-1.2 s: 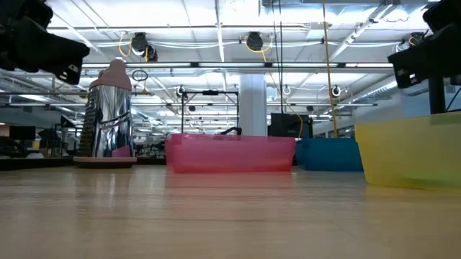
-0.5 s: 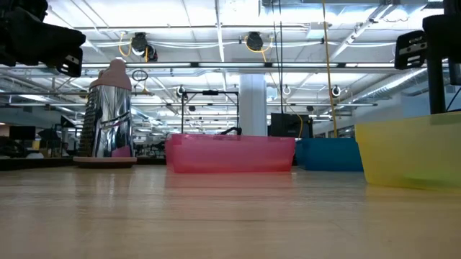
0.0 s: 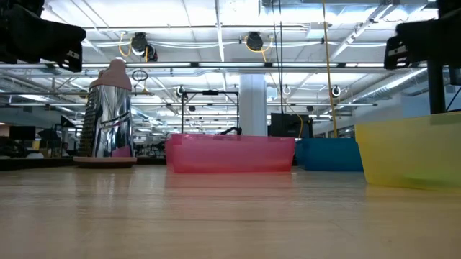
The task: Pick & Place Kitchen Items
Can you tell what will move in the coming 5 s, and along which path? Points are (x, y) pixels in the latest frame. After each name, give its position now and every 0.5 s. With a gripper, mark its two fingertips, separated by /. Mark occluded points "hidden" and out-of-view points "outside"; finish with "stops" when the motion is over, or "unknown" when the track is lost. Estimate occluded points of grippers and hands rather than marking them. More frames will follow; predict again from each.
robot's left gripper: (82, 31)/(78, 29) (81, 41)/(77, 39) (80, 46)/(77, 44) stops
robot's right gripper: (407, 44)/(407, 44) (385, 71)/(385, 71) (383, 68)/(383, 68) stops

